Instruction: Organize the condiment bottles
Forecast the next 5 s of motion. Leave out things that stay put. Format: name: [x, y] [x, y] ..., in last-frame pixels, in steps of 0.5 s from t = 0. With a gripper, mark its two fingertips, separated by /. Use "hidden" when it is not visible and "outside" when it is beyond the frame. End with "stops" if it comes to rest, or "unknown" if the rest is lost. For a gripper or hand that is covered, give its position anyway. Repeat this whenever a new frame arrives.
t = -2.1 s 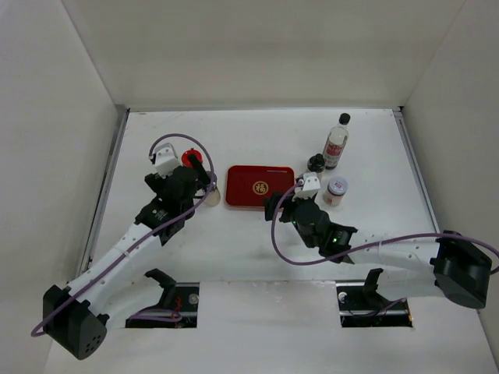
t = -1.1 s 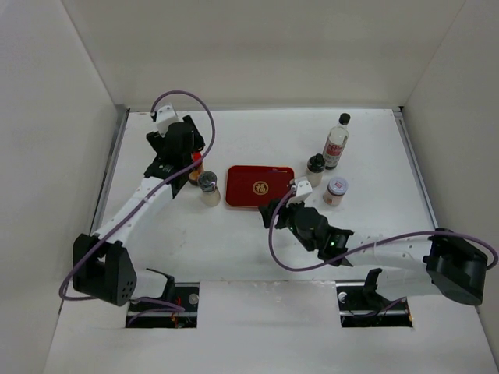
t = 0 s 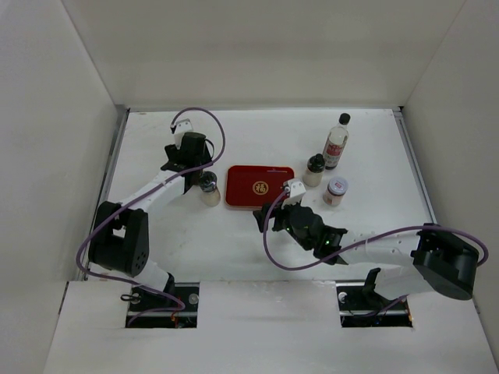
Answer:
red-lidded sauce jar: [193, 168] hidden hidden [242, 163] stops
black-capped white shaker: [314, 170] [314, 170] [314, 170] [314, 170] [314, 170] [314, 170] [314, 170] [314, 170] [314, 170] [311, 170] [293, 168]
robot's left gripper: [183, 164]/[202, 158] [186, 151]/[206, 146] [228, 146]/[249, 145] [232, 158]/[252, 159] [230, 161]/[251, 161] [223, 144]/[252, 141] [185, 152]/[191, 150] [173, 189]/[178, 186] [175, 188]/[183, 182] stops
robot's right gripper: [254, 211]/[275, 203] [257, 209]/[277, 202] [265, 202]/[285, 198] [269, 199]/[289, 196] [271, 197]/[292, 194] [279, 196]/[285, 195] [283, 196]/[284, 196] [306, 154]/[330, 159] [307, 158]/[332, 163] [307, 159]/[324, 162] [285, 157]/[302, 157]

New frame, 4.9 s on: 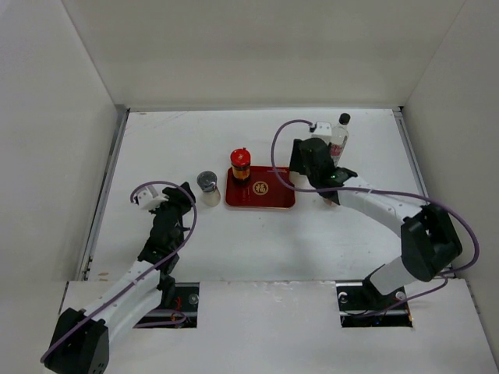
black-capped white shaker: [300, 169] [264, 166] [264, 171] stops
short white-lidded jar: [335, 191] [335, 191] [335, 191] hidden hidden hidden hidden [284, 172] stops
robot's left gripper: [175, 189]/[185, 182] [175, 189]/[185, 182] [175, 189]/[185, 183] [177, 190]/[186, 183] [177, 190]/[187, 183] [178, 190]/[188, 183] [178, 190]/[188, 183] [178, 190]/[189, 183] [175, 190]/[193, 179] [190, 178]/[214, 172] [193, 182]/[220, 179]
robot's right gripper: [293, 158]/[311, 159] [257, 158]/[274, 157] [253, 158]/[276, 157] [315, 163]/[342, 170] [328, 184]/[352, 192] [326, 182]/[344, 187] [285, 157]/[304, 158] [276, 167]/[294, 166] [279, 153]/[304, 156] [291, 186]/[305, 186] [285, 189]/[307, 190]

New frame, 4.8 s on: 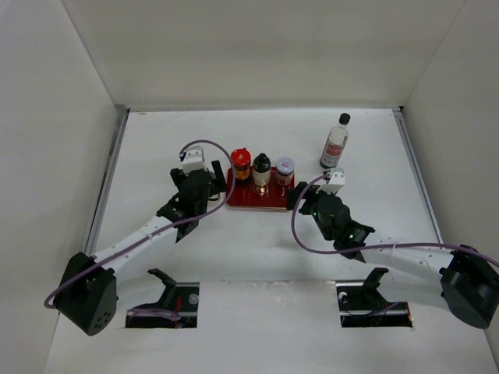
grey-topped glass grinder: [209, 189] hidden hidden hidden hidden hidden [245, 189] stops
robot's left gripper: [193, 178]/[220, 174] [195, 182]/[216, 180] [200, 174]/[220, 173] [231, 167]/[251, 168] [241, 173]/[260, 175] [238, 178]/[257, 180] [229, 175]/[256, 177] [203, 176]/[208, 175] [185, 188]/[194, 184] [189, 190]/[200, 185] [188, 190]/[202, 185]
robot's right gripper: [286, 189]/[308, 190] [284, 190]/[306, 190] [283, 191]/[305, 191] [293, 192]/[301, 192] [291, 190]/[308, 191] [292, 188]/[313, 190] [294, 189]/[314, 191] [295, 176]/[298, 177] [304, 108]/[331, 115] [336, 111]/[364, 117] [339, 116]/[349, 118]

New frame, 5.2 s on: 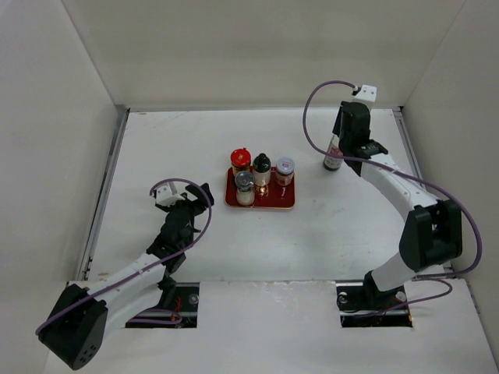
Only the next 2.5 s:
tall clear bottle with red label: [338, 145] [324, 157] [288, 174] [276, 175] stops
robot's right gripper: [343, 119]/[353, 121] [325, 125]/[336, 126] [278, 150]/[288, 149] [266, 148]/[284, 146] [279, 147]/[308, 145] [318, 166]/[345, 172]

